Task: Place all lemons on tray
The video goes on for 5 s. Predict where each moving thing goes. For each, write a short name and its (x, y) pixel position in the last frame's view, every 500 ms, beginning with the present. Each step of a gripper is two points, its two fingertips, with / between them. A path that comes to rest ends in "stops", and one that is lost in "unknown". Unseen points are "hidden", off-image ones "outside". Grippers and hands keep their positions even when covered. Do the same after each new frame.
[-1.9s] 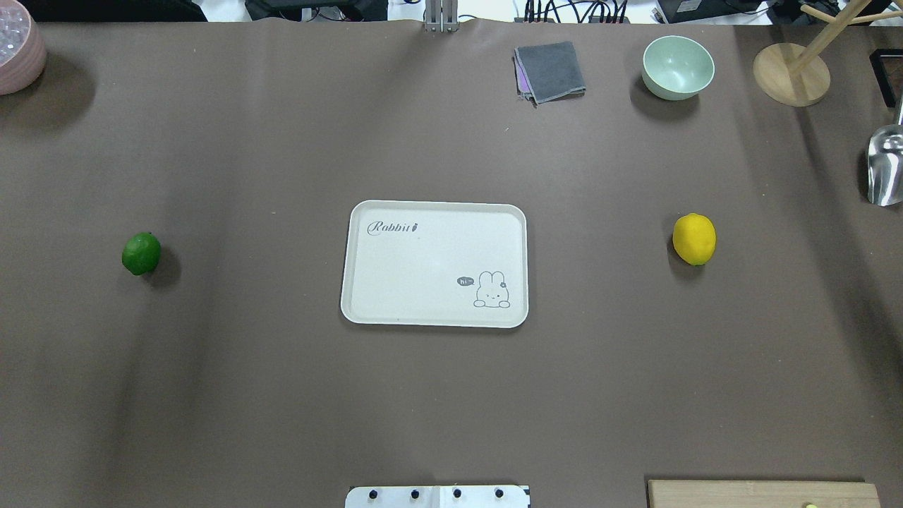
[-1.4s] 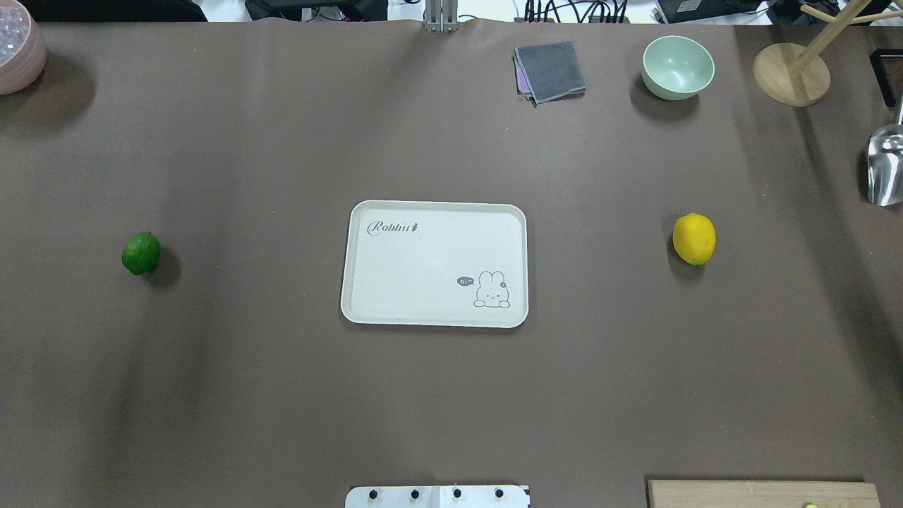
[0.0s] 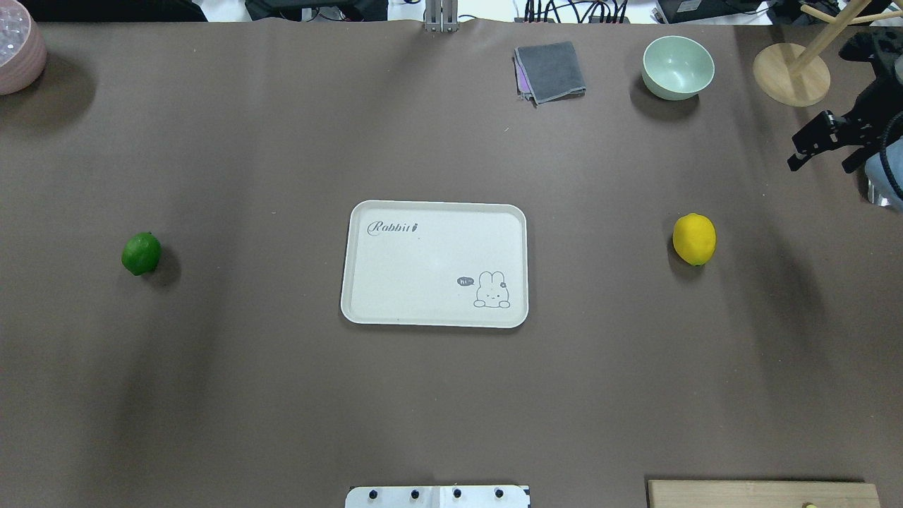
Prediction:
green lemon: (141, 254) (141, 254) (141, 254) (141, 254) (141, 254) (143, 255) (152, 255) (204, 238) (288, 222) (361, 236) (380, 242)
yellow lemon: (694, 238) (694, 238) (694, 238) (694, 238) (694, 238) (695, 239) (688, 224) (641, 202) (571, 204) (519, 231) (506, 242)
robot's left gripper: outside outside (24, 211)/(77, 211) (89, 226)/(138, 229) (109, 239)/(155, 243) (123, 252)/(166, 256) (137, 265)/(162, 266) (191, 241)/(214, 242) (297, 233)/(322, 233) (364, 243)/(390, 243) (372, 248)/(401, 249)
robot's right gripper: (793, 167)/(844, 169) (723, 181)/(773, 183) (689, 197)/(738, 197) (676, 222)/(724, 220) (675, 236)/(722, 233) (674, 242)/(720, 240) (680, 233)/(713, 231) (630, 194)/(665, 197) (542, 203)/(576, 206) (495, 233)/(528, 233) (490, 247)/(522, 247)

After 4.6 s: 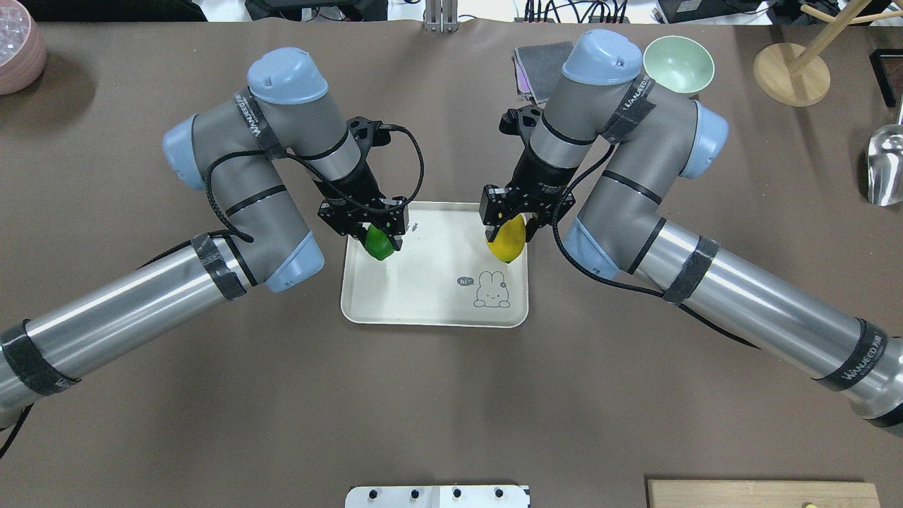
robot's left gripper: (370, 245)/(396, 245) (368, 247)/(406, 247) (327, 222)/(377, 216) (205, 165)/(261, 168) outside/(26, 131) outside outside outside outside outside outside
robot's right gripper: (492, 238)/(524, 238) (490, 249)/(522, 249) (488, 241)/(530, 239) (539, 171)/(584, 174) (647, 159)/(687, 167) (743, 191)/(785, 196) (841, 192)/(893, 191) outside outside outside outside

